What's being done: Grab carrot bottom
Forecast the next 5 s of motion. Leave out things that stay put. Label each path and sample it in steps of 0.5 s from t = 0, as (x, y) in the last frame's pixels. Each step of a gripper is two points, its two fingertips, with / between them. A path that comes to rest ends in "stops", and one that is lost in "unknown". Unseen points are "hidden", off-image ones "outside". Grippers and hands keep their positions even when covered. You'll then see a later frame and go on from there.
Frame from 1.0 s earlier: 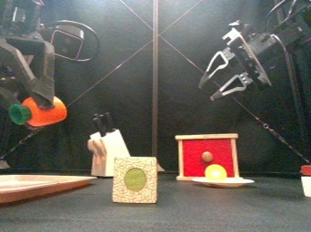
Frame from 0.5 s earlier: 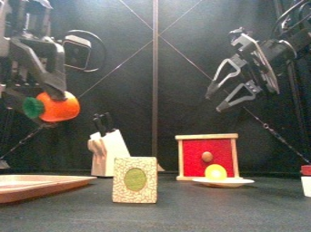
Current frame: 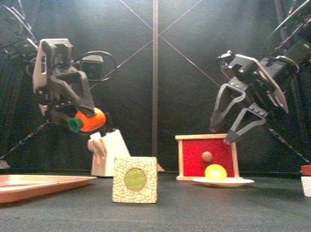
orange toy carrot bottom: (216, 173) (216, 173) (216, 173) (204, 171) (204, 172) (208, 173) stops
left gripper: (89, 115)/(82, 132) (92, 113)/(85, 127) (89, 115)/(83, 130) (89, 116)/(82, 131) (88, 117)/(81, 132) (87, 119)/(80, 133) (86, 120)/(80, 133) (86, 120)/(80, 134) stops
right gripper: (212, 131)/(226, 142) (207, 132)/(225, 148) (210, 167)/(231, 179) (193, 155)/(212, 167) (190, 151)/(208, 162) (195, 152)/(213, 164) (189, 145)/(207, 161) (194, 159)/(214, 173) (197, 166)/(217, 178) (197, 169)/(218, 178) (198, 172)/(219, 179)

